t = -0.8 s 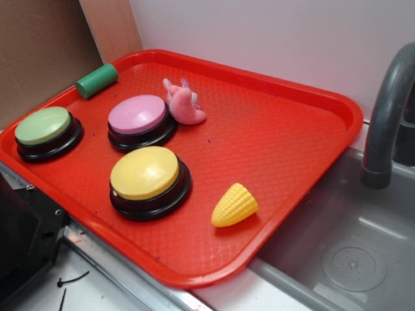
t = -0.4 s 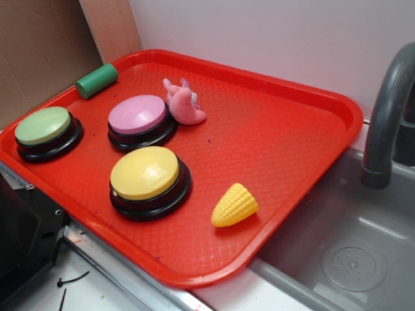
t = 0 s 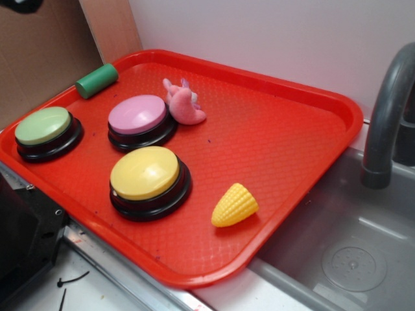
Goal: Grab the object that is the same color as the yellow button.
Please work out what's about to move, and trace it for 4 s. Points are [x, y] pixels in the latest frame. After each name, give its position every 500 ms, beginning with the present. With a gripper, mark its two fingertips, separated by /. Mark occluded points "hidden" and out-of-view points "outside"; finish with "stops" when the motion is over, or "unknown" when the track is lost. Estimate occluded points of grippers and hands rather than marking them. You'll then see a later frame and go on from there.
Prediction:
yellow toy corn: [235, 206] [235, 206] [235, 206] [235, 206] [235, 205] [231, 199] [226, 191] [212, 129] [174, 9]
robot's right gripper: [16, 8]/[45, 23] [92, 47]/[121, 71] [159, 97]/[191, 130] [204, 141]/[231, 182] [224, 183]/[247, 229] [225, 201]/[243, 238] [223, 200]/[238, 226] [201, 114]/[224, 135] [153, 6]/[185, 18]

